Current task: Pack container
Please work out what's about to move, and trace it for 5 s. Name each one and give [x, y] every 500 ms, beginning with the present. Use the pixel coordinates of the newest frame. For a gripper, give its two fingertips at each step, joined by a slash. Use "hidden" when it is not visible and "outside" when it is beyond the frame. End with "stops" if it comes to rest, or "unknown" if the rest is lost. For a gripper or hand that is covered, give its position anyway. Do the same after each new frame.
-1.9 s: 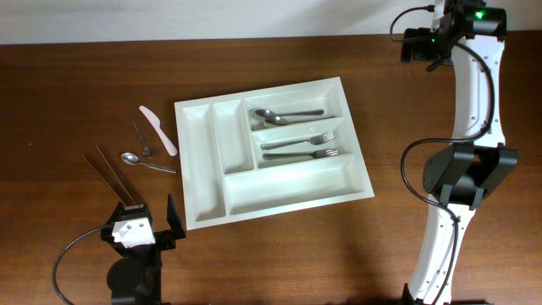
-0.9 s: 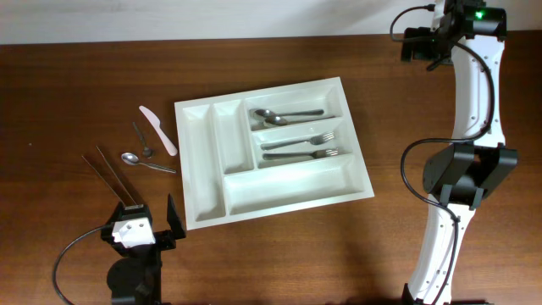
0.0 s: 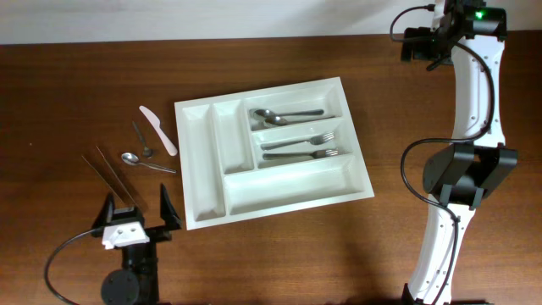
metal tongs: [113, 180] [113, 180] [113, 180] [113, 180] [113, 180] [113, 180] [111, 184] [105, 140] [135, 89] [252, 141] [292, 170]
robot's left gripper: [111, 194]/[160, 185] [89, 173]/[142, 161] [168, 132]/[207, 139] [122, 192]/[149, 165] [108, 218]/[125, 190] [109, 207]/[128, 186] [121, 200]/[121, 199] [114, 195]/[117, 192] [142, 107]/[146, 107] [259, 147]/[260, 151] [277, 174]/[278, 179]

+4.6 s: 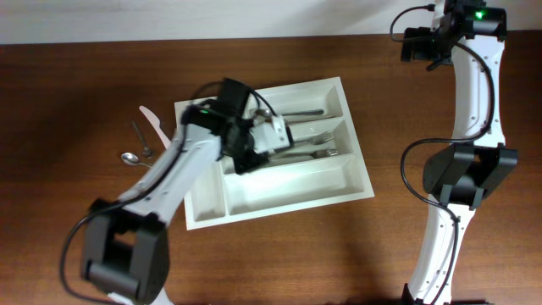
metal tongs: [273, 156] [296, 174] [293, 180] stops
robot's left gripper: [267, 157]/[268, 161] [276, 177]/[276, 181] [274, 164]/[277, 199] [251, 84]/[267, 122] [119, 107]/[160, 107] [127, 135]/[162, 121] [131, 146]/[163, 129] [127, 149]/[158, 134] [130, 157]/[157, 143] [136, 158]/[151, 150] [140, 160]/[149, 156]

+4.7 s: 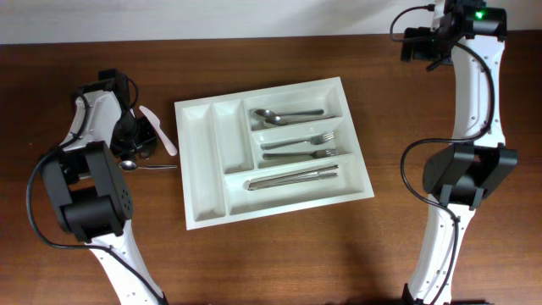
small dark spoon: [142, 141] [145, 141] [148, 140] [148, 140] [148, 140] [150, 140] [152, 140] [150, 137] [142, 130] [150, 116] [178, 123]
robot's left gripper: [137, 159]/[152, 152] [143, 159]/[146, 157] [139, 159]/[150, 154] [135, 152]/[151, 144] [141, 150]/[157, 141] [154, 153]/[170, 145] [157, 153]/[165, 149] [156, 153]/[164, 149] [145, 142]/[153, 138] [150, 125]/[159, 122] [184, 140]/[194, 139]

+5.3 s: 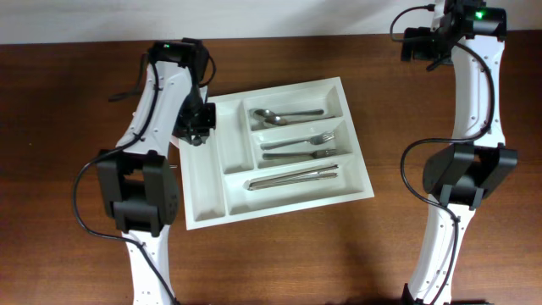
small dark spoon: [196, 127] [200, 141] stops
pink plastic knife: [159, 130] [159, 130] [159, 130] [159, 130] [159, 130] [159, 130] [158, 132] [158, 134] [160, 136] [153, 131] [121, 138]
robot's left gripper: [195, 142]/[204, 142] [189, 140]/[208, 140] [150, 108]/[171, 101] [147, 108]/[164, 97] [135, 135]/[148, 121] [147, 139]/[160, 126] [151, 144]/[164, 132] [155, 146]/[166, 137] [163, 142]/[166, 139] [154, 135]/[156, 134] [123, 143]/[125, 141]

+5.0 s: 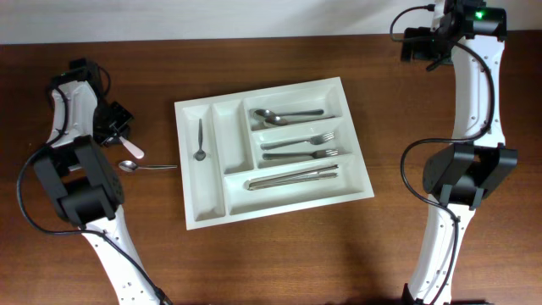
pink plastic knife: [121, 138] [118, 137] [132, 118] [147, 98] [210, 97] [233, 114] [229, 131] stops
robot's left gripper: [123, 143]/[125, 141] [119, 140]/[121, 138] [120, 125]/[123, 123] [142, 97]/[145, 95] [213, 98]/[216, 97] [229, 116]/[232, 115] [232, 124]/[252, 122] [210, 124]/[229, 121] [184, 120]/[202, 115] [134, 128]/[151, 117] [124, 126]/[139, 114]

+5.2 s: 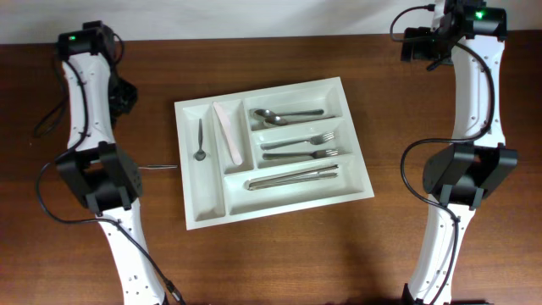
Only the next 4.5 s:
shiny silver teaspoon: [146, 167] [146, 167] [146, 167] [146, 167] [146, 168] [145, 170] [144, 170] [139, 159] [124, 133] [124, 117]
robot's left gripper: [113, 128]/[125, 115] [109, 132]/[122, 119] [111, 138]/[120, 114] [134, 171]/[140, 149] [123, 184]/[128, 164] [124, 183]/[129, 169] [125, 178]/[127, 173] [124, 172]/[126, 166] [95, 131]/[97, 123] [104, 108]/[111, 103]

